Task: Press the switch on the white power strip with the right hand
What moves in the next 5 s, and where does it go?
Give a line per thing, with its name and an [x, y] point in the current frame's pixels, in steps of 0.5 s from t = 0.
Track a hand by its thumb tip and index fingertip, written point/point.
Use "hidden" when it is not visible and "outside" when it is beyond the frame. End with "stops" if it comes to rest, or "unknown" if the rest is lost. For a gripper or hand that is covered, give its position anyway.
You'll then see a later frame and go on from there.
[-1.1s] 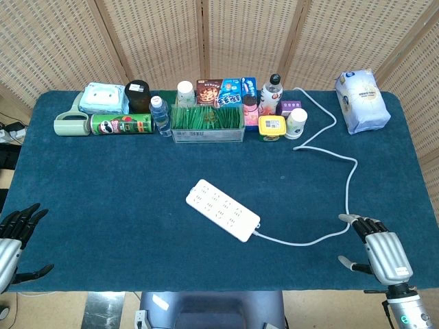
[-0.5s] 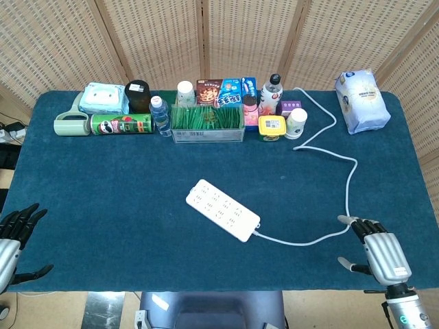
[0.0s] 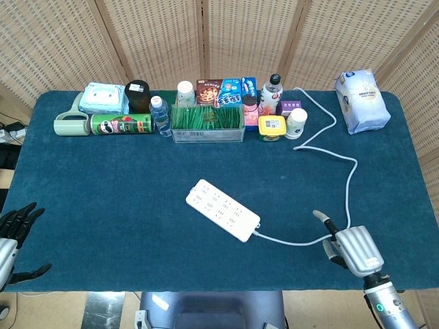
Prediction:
right robot hand: [324, 242]/[314, 212] [294, 248]/[279, 232] [271, 240]/[257, 225] [254, 239]/[240, 223] [251, 239]/[238, 222] [253, 240]/[241, 223] [255, 239]/[243, 223] [254, 238]/[243, 223] [252, 233]/[241, 219] [258, 225]/[247, 208] [294, 241]/[285, 204]

